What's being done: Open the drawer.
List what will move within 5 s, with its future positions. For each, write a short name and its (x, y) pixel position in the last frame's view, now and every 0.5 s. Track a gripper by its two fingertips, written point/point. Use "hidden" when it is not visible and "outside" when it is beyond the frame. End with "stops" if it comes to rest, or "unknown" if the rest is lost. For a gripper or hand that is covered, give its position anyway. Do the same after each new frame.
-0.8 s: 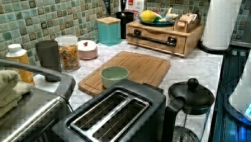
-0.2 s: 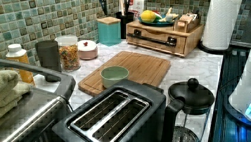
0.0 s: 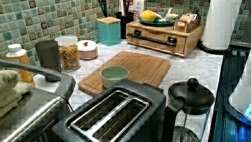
black robot gripper: (106, 17)/(126, 15) (111, 20)/(127, 15) (125, 15)/(139, 12) (137, 21)/(149, 16) (136, 30)/(147, 22) (136, 33)/(147, 24) (140, 35)/(151, 26) (142, 40)/(153, 33) (142, 47)/(153, 40) (144, 53)/(154, 45) (143, 55)/(153, 46)

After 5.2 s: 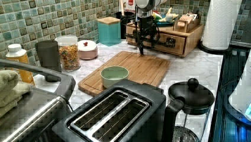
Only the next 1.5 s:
wooden drawer with black handle: (163, 36) (158, 39) (149, 44) (145, 46)
black robot gripper: (142, 55)/(153, 46) (134, 58)/(146, 50) (122, 64)/(135, 55) (117, 67)/(131, 57)

